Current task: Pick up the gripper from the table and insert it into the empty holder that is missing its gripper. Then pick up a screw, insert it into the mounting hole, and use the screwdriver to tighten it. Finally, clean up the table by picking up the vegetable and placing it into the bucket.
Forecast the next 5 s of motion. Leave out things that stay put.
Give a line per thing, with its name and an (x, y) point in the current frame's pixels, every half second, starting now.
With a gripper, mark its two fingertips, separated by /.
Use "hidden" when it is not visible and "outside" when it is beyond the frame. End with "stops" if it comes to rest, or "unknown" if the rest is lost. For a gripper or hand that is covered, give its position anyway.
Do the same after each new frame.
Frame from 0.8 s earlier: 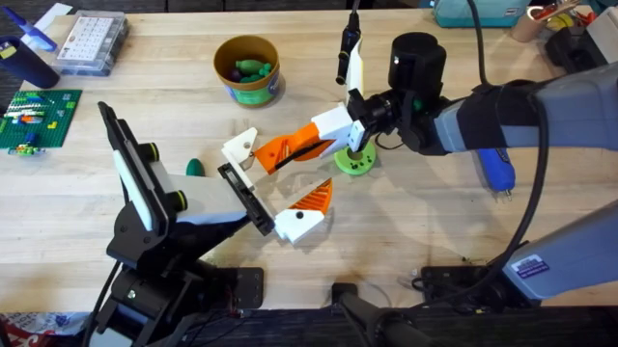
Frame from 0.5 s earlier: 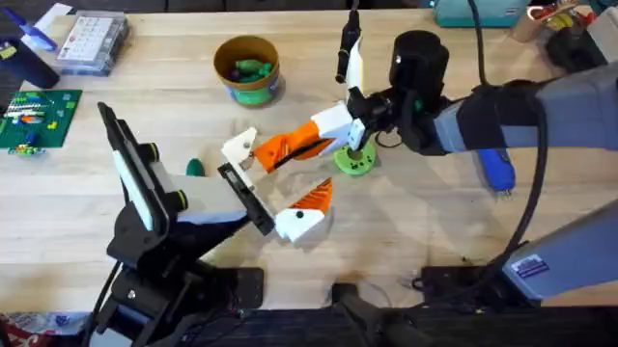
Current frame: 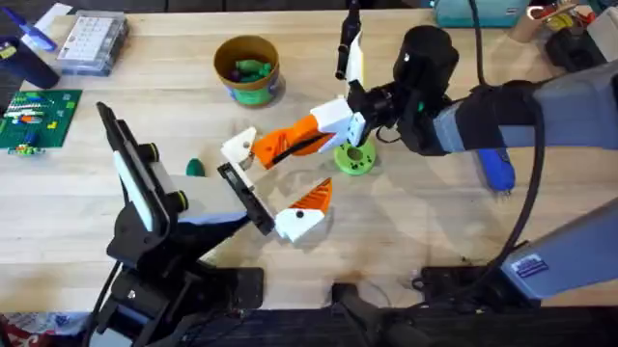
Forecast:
orange gripper finger: (279, 147) (273, 145) (267, 143) (262, 142) stops
robot's left gripper: (294, 139)/(330, 180) (294, 139)/(330, 180) (288, 136)/(327, 174) (283, 132)/(323, 169) (279, 130)/(320, 165) (279, 130)/(319, 164) (279, 130)/(319, 164) (279, 130)/(319, 164) (279, 130)/(320, 165) (281, 131)/(321, 166) (283, 133)/(323, 169)
robot's right gripper: (290, 144)/(290, 144) (286, 141)/(286, 141) (271, 142)/(271, 142) (255, 137)/(255, 137) (250, 136)/(250, 136) (249, 136)/(249, 136) (249, 136)/(249, 136) (248, 136)/(249, 137) (248, 135)/(249, 137) (247, 135)/(249, 139) (246, 136)/(250, 144)

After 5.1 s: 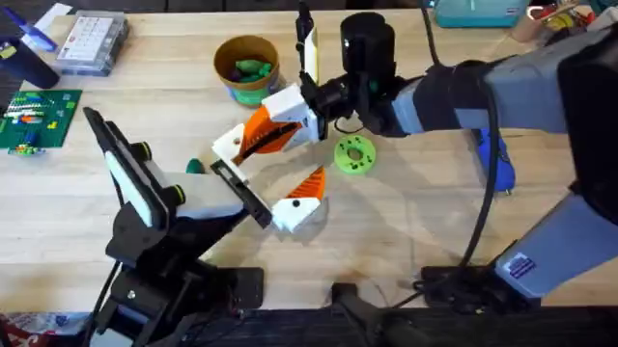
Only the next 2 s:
robot's right gripper: (245, 136)/(250, 145) (241, 135)/(249, 148) (253, 104)/(266, 135) (296, 65)/(300, 100) (303, 59)/(306, 95)

